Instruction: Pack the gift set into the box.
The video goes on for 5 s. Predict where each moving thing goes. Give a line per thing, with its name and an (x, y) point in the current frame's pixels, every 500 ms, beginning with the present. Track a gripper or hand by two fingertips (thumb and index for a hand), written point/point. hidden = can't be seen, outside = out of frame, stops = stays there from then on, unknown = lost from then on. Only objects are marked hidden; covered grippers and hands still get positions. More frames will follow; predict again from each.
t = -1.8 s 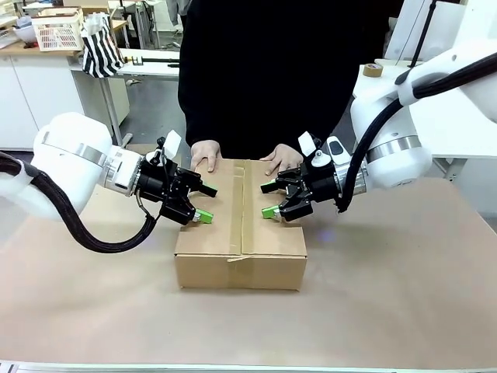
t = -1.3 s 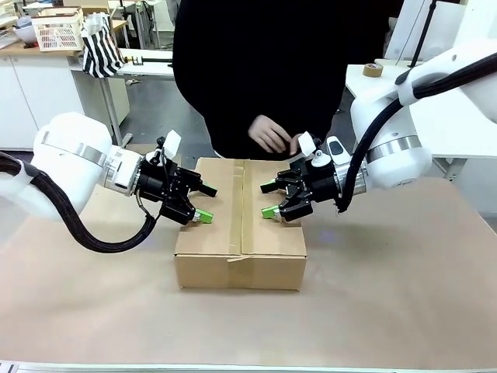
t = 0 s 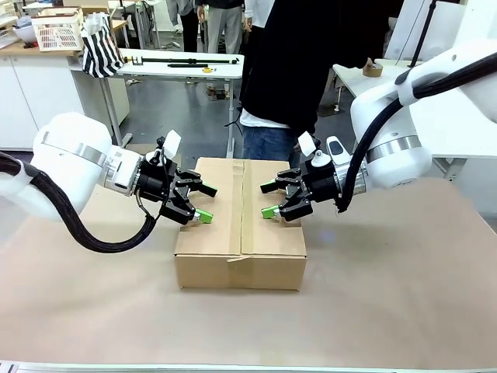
brown packing tape roll: (373, 70) (323, 84) (274, 98) (261, 106) (249, 114) (241, 126) (241, 139) (243, 149) (245, 152) (245, 153) (246, 148)
hand on the left: outside outside (273, 75)/(276, 82) (260, 82)/(264, 85) (248, 90)/(252, 88) (240, 132)/(246, 134) (247, 226)/(255, 232) (248, 264)/(253, 275) (245, 271)/(250, 284) (246, 276)/(242, 296) (251, 192)/(249, 208)
hand on the right: (368, 65)/(377, 67) (320, 71)/(327, 75) (271, 76)/(278, 84) (261, 82)/(268, 93) (251, 87)/(258, 102) (237, 99)/(252, 116) (240, 129)/(250, 144) (243, 143)/(254, 154) (244, 146)/(257, 156) (246, 146)/(257, 156) (249, 138)/(258, 152)

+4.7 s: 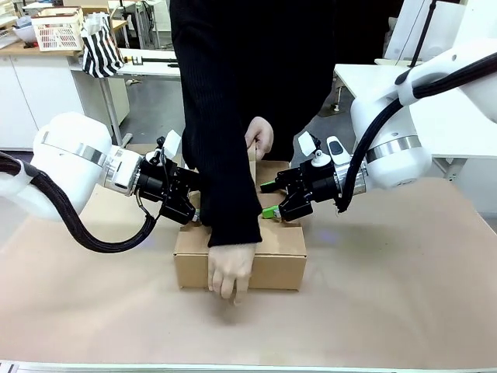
brown packing tape roll: (245, 152) (246, 145) (243, 134) (244, 136) (243, 149) (246, 156) (263, 155) (283, 149) hidden hidden hidden
hand on the left: (248, 278)/(238, 304) (253, 135)/(256, 144) (248, 142)/(251, 154) (244, 143)/(250, 156) (243, 153)/(250, 166) (244, 158)/(252, 172) (247, 159)/(255, 172) (248, 159)/(254, 170) (250, 150)/(257, 158) (257, 135)/(262, 142) outside
hand on the right: (246, 146)/(257, 156) (251, 132)/(258, 148) (241, 123)/(253, 136) (244, 132)/(254, 142) (244, 147)/(254, 153) (246, 153)/(256, 159) (262, 147)/(263, 151) (292, 145)/(284, 146) (308, 154)/(304, 159) outside outside

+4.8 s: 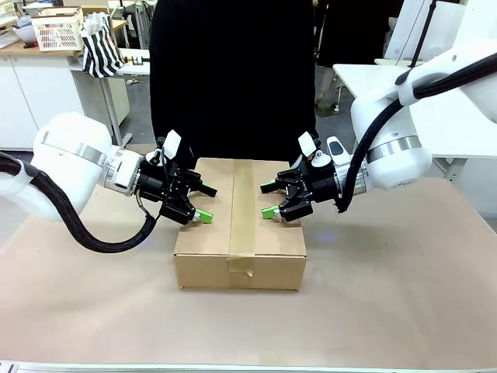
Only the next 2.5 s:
robot's left gripper: (212, 220)/(217, 194) (212, 220)/(217, 194) (215, 210)/(219, 189) (187, 170)/(185, 182) (75, 94)/(92, 123) (111, 113)/(123, 140)
robot's right gripper: (261, 192)/(262, 214) (261, 192)/(262, 214) (261, 192)/(260, 208) (302, 165)/(301, 147) (375, 150)/(388, 119) (371, 143)/(385, 112)

